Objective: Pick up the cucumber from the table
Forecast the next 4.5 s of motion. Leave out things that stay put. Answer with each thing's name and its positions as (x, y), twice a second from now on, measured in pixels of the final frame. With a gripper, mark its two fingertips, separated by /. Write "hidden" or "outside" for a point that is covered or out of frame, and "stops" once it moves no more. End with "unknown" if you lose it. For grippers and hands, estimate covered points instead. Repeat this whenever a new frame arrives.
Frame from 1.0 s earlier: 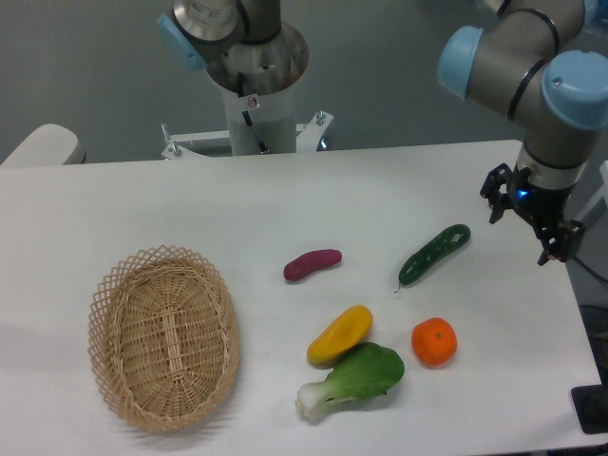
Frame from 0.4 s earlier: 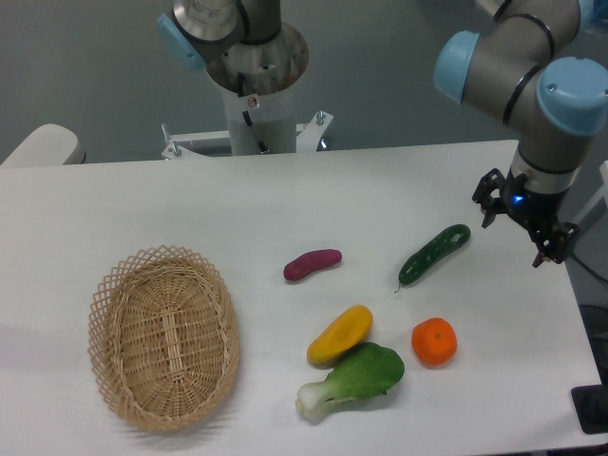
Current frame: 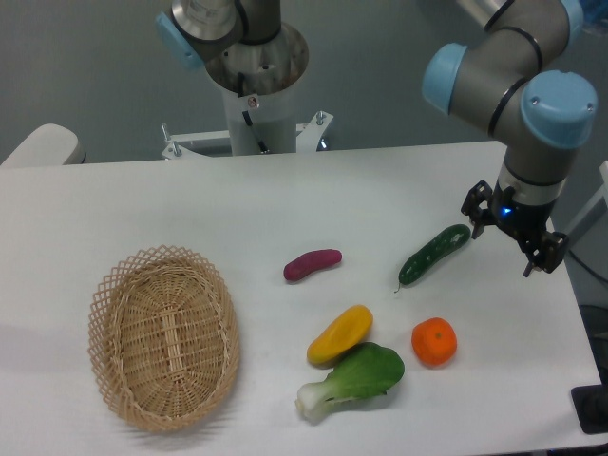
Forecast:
green cucumber: (434, 254) (434, 254) (434, 254) (434, 254) (434, 254) (439, 257) (444, 260) (460, 273) (457, 284) (444, 291)
gripper: (527, 272)/(479, 238) (503, 274)/(462, 239) (495, 247)/(460, 213) (477, 250)/(440, 221) (460, 251)/(425, 221) (447, 246)/(435, 236) (457, 247)/(448, 239) (480, 263)/(470, 255) (484, 273)/(472, 265) (448, 284)/(437, 277)

